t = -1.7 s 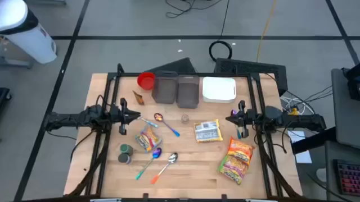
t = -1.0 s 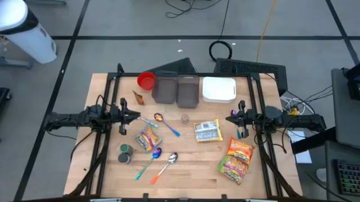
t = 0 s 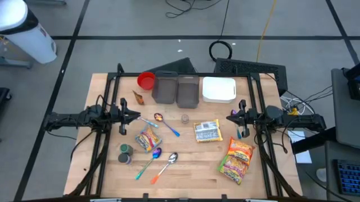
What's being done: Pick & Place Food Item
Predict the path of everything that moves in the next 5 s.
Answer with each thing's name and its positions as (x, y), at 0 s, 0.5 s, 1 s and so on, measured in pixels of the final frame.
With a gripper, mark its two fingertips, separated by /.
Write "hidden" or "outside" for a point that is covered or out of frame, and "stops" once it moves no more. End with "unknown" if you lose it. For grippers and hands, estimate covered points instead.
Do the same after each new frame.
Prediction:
robot's left gripper: (141, 114)/(141, 116) (141, 114)/(141, 116) (139, 109)/(139, 111) (125, 93)/(125, 95) (120, 86)/(120, 89) (112, 79)/(111, 81) (113, 78)/(112, 81) (128, 75)/(128, 77) (130, 72)/(130, 74) (125, 67)/(127, 73) (134, 73)/(140, 81)
robot's right gripper: (226, 119)/(226, 119) (229, 106)/(229, 106) (218, 93)/(218, 93) (210, 84)/(210, 84) (209, 80)/(209, 80) (209, 81)/(209, 81) (209, 81)/(209, 81) (208, 81)/(208, 81) (208, 81)/(208, 81) (208, 81)/(209, 80) (207, 84)/(210, 78)

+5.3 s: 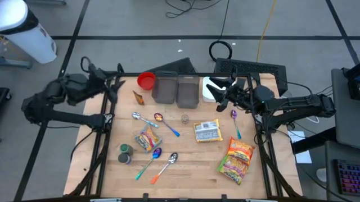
robot's left gripper: (122, 72)/(128, 81) (131, 83)/(134, 93) (134, 81)/(135, 90) (135, 83)/(136, 91) (133, 85)/(133, 94) (131, 93)/(131, 101) (133, 87)/(133, 95) (124, 88)/(128, 95) (125, 89)/(134, 90) (128, 88)/(137, 89) (130, 91)/(139, 92)

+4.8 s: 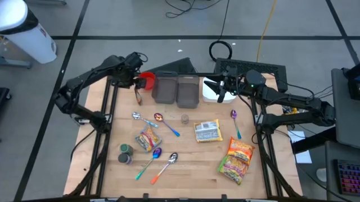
small brown snack packet: (138, 96) (138, 96) (138, 96) (134, 97) (139, 81) (146, 68) (154, 78) (163, 88) (170, 94) (177, 97) (179, 98)
robot's left gripper: (129, 89)/(138, 90) (131, 92)/(140, 94) (134, 93)/(138, 94) (133, 95)/(134, 95) (135, 79)/(135, 79) (141, 67)/(141, 67) (154, 80)/(154, 81) (162, 93)/(162, 93) (167, 93)/(167, 93) (172, 92)/(172, 93) (174, 93)/(174, 93)
robot's right gripper: (204, 81)/(206, 77) (204, 82)/(205, 78) (204, 82)/(205, 78) (204, 83)/(205, 79) (204, 82)/(206, 77) (204, 79)/(205, 74) (188, 84)/(188, 78) (180, 87)/(179, 83) (179, 90)/(178, 85) (179, 91)/(178, 86) (178, 93)/(177, 89)

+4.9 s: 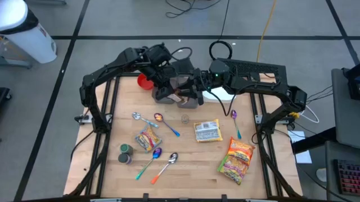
small brown snack packet: (179, 98) (179, 98) (179, 97) (179, 93) (179, 85) (181, 75) (181, 76) (180, 77) (172, 84) (175, 89) (179, 91)
robot's left gripper: (174, 93)/(174, 93) (175, 93)/(175, 93) (175, 92)/(176, 92) (172, 87)/(172, 89) (166, 77)/(166, 80) (173, 70)/(173, 72) (173, 69)/(174, 72) (172, 71)/(172, 71) (167, 79)/(167, 79) (170, 83)/(170, 83) (174, 86)/(174, 86)
robot's right gripper: (178, 93)/(177, 89) (178, 91)/(178, 90) (178, 91)/(178, 91) (179, 87)/(179, 87) (181, 76)/(181, 76) (184, 69)/(184, 69) (184, 68)/(184, 68) (184, 69)/(184, 69) (187, 74)/(186, 70) (187, 80)/(186, 75) (184, 85)/(183, 80)

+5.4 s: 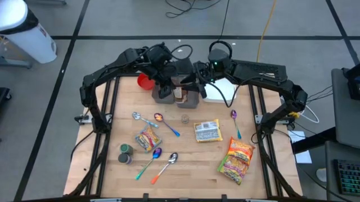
small brown snack packet: (181, 94) (180, 93) (180, 93) (178, 88) (178, 87) (179, 87) (181, 87) (183, 84) (191, 75) (208, 62) (210, 68)
robot's left gripper: (176, 88)/(176, 88) (175, 90)/(175, 90) (175, 89)/(175, 89) (174, 84)/(174, 84) (174, 84)/(174, 84) (175, 84)/(175, 84) (177, 83)/(177, 84) (176, 81)/(176, 82) (167, 67)/(169, 73) (155, 62)/(158, 67) (165, 81)/(167, 85)
robot's right gripper: (181, 88)/(180, 83) (187, 80)/(186, 74) (193, 71)/(195, 65) (187, 81)/(187, 75) (181, 84)/(181, 79) (181, 84)/(181, 80) (181, 82)/(181, 82) (183, 80)/(183, 80) (192, 65)/(192, 65) (209, 57)/(209, 57) (210, 64)/(210, 64)

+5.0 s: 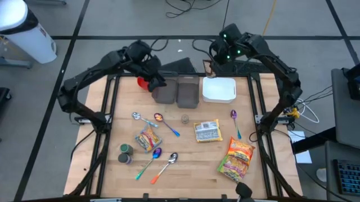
small brown snack packet: (210, 68) (213, 81) (217, 82) (223, 86) (228, 90) (229, 90) stops
robot's left gripper: (165, 81)/(167, 85) (161, 87)/(163, 91) (161, 88)/(163, 92) (163, 83)/(166, 86) stops
robot's right gripper: (210, 64)/(210, 64) (213, 76)/(213, 76) (219, 76)/(219, 76) (231, 77)/(231, 77) (229, 80)/(229, 80) (231, 82)/(231, 82) stops

